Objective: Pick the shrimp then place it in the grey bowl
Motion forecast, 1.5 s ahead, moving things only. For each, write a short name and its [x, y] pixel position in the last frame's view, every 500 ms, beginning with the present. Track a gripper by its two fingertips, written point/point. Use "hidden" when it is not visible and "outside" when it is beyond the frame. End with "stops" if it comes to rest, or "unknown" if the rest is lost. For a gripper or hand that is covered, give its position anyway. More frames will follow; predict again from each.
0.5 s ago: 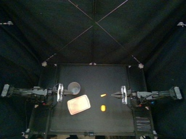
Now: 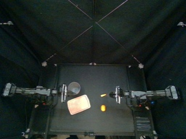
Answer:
right gripper: [108, 95]/[108, 94] [105, 97]/[106, 92] [103, 98]/[104, 90] [102, 98]/[102, 91]

